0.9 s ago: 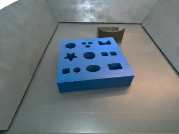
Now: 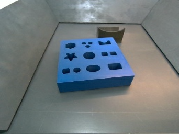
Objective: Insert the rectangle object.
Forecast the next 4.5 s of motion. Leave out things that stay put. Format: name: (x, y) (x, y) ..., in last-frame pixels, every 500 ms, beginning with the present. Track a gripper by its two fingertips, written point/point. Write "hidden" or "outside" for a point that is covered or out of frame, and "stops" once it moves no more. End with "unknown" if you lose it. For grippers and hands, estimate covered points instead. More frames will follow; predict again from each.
light blue rectangular block: hidden hidden (106, 10) (119, 28) (124, 40) (118, 49) (116, 52) (117, 53) (118, 56) (118, 67)
gripper: outside outside (116, 5)/(100, 4) (127, 25)/(113, 26) (133, 40)/(120, 42) (124, 49)/(112, 51) (123, 51)/(111, 53) (124, 53)/(111, 54) (125, 54)/(113, 55) (124, 67)/(113, 68)

